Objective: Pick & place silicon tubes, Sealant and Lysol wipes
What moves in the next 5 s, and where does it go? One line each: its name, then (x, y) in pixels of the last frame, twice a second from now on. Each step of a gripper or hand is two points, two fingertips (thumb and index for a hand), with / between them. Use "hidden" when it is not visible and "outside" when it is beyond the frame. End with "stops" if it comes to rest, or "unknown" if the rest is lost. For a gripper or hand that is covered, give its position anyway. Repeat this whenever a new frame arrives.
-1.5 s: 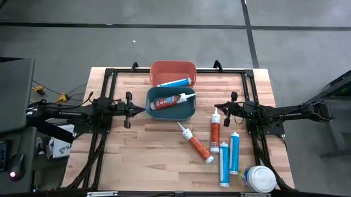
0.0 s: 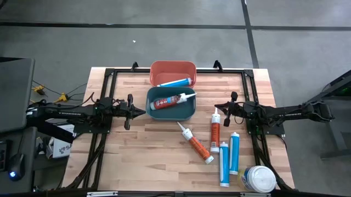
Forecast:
robot's right gripper: (214, 105)/(214, 105) (215, 104)/(215, 104) (213, 109)/(213, 109) (213, 114)/(213, 114) (217, 107)/(217, 107) (224, 116)/(224, 116) (230, 129)/(230, 129) (237, 133)/(237, 133) (235, 147)/(242, 143) (231, 151)/(241, 148) (231, 152)/(242, 150)

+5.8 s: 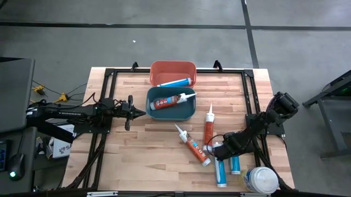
blue silicone tube: (234, 153) (233, 152) (230, 142) (225, 125) (219, 109) (211, 92) (203, 91) (197, 91) (189, 81) (177, 68) (174, 67)
blue silicone tube: (219, 165) (217, 165) (216, 165) (216, 165) (217, 165) (217, 165) (219, 165) (222, 165) (226, 165) (230, 165) (233, 164)
red sealant tube with white nozzle: (209, 130) (207, 130) (207, 130) (207, 130) (207, 130) (207, 130) (209, 131) (212, 131) (215, 131) stops
hand on the left: outside outside outside outside outside outside outside outside outside (183, 196)/(179, 193) (178, 195)/(181, 186)
hand on the right: outside outside outside outside outside outside outside outside outside (190, 193)/(196, 191) (188, 186)/(192, 182)
robot's right gripper: (230, 153)/(238, 152) (228, 151)/(235, 149) (226, 143)/(233, 140) (220, 127)/(226, 124) (214, 110)/(220, 105) (205, 93)/(211, 88) (196, 89)/(200, 82) (188, 96)/(189, 88) (184, 85)/(186, 77) (174, 72)/(175, 64) (172, 70)/(173, 63)

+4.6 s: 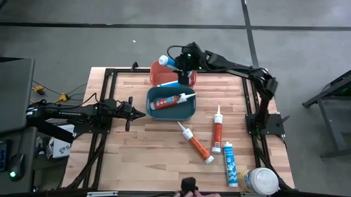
blue silicone tube: (175, 66) (174, 67) (177, 69) (174, 75) (174, 77) (174, 78) stops
hand on the left: (183, 196)/(179, 193) (177, 194)/(182, 184) (174, 193)/(179, 182) (173, 194)/(178, 183) (174, 195)/(178, 186) outside outside outside outside outside outside
hand on the right: (190, 193)/(196, 191) (187, 184)/(191, 179) (196, 188)/(194, 176) (195, 189)/(193, 177) (196, 190)/(195, 177) outside outside outside outside outside outside
robot's right gripper: (173, 71)/(174, 63) (172, 71)/(173, 64) (176, 73)/(177, 66) (175, 75)/(176, 67) (180, 68)/(182, 60) (198, 78)/(203, 71) (218, 103)/(225, 96) (229, 134)/(237, 129) (230, 157)/(239, 151) (222, 166)/(232, 161) (219, 163)/(230, 160)

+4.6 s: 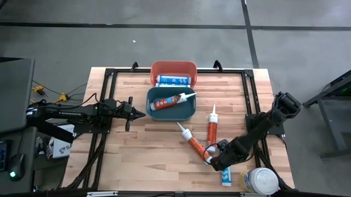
blue silicone tube: (225, 164) (226, 164) (226, 163) (226, 162) (226, 158) (225, 155) (217, 142) (206, 127) (200, 105) (194, 84) (185, 69)
red sealant tube with white nozzle: (212, 131) (212, 131) (211, 131) (210, 131) (210, 131) (213, 131) (216, 131) (211, 125) (206, 123) (202, 120) (198, 117)
robot's right gripper: (221, 166)/(232, 162) (219, 163)/(230, 159) (220, 161)/(229, 158) (221, 160)/(228, 157) (222, 158)/(229, 155) (219, 153)/(226, 150) (208, 141)/(213, 136) (196, 124)/(200, 117) (195, 101)/(200, 94) (193, 79)/(197, 72) (181, 70)/(184, 63)

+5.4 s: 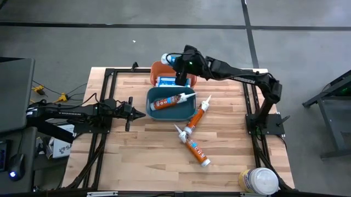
blue silicone tube: (178, 65) (175, 65) (175, 68) (175, 71) (176, 72) stops
hand on the right: outside (190, 196)/(193, 192) (186, 193)/(191, 188) (186, 191)/(189, 184) (189, 191)/(188, 181) outside outside outside outside outside outside
robot's right gripper: (173, 67)/(176, 59) (171, 67)/(172, 59) (172, 70)/(173, 63) (172, 73)/(173, 66) (172, 77)/(173, 70) (174, 78)/(175, 68) (174, 76)/(175, 66) (184, 90)/(187, 80) (192, 115)/(196, 105) (198, 141)/(203, 132) (196, 149)/(202, 140)

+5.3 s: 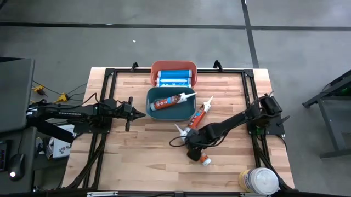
red sealant tube with white nozzle: (195, 147) (195, 147) (192, 148) (186, 152) (178, 144) (173, 132) (176, 115) (179, 104) (176, 103) (173, 103) (169, 102)
robot's right gripper: (194, 152)/(200, 144) (192, 154)/(197, 146) (193, 156)/(197, 150) (187, 159)/(190, 152) (175, 151)/(179, 144) (168, 135)/(173, 129) (169, 118)/(175, 115) (174, 106)/(180, 105) (170, 102)/(175, 102) (167, 101)/(174, 100) (167, 99)/(172, 94)

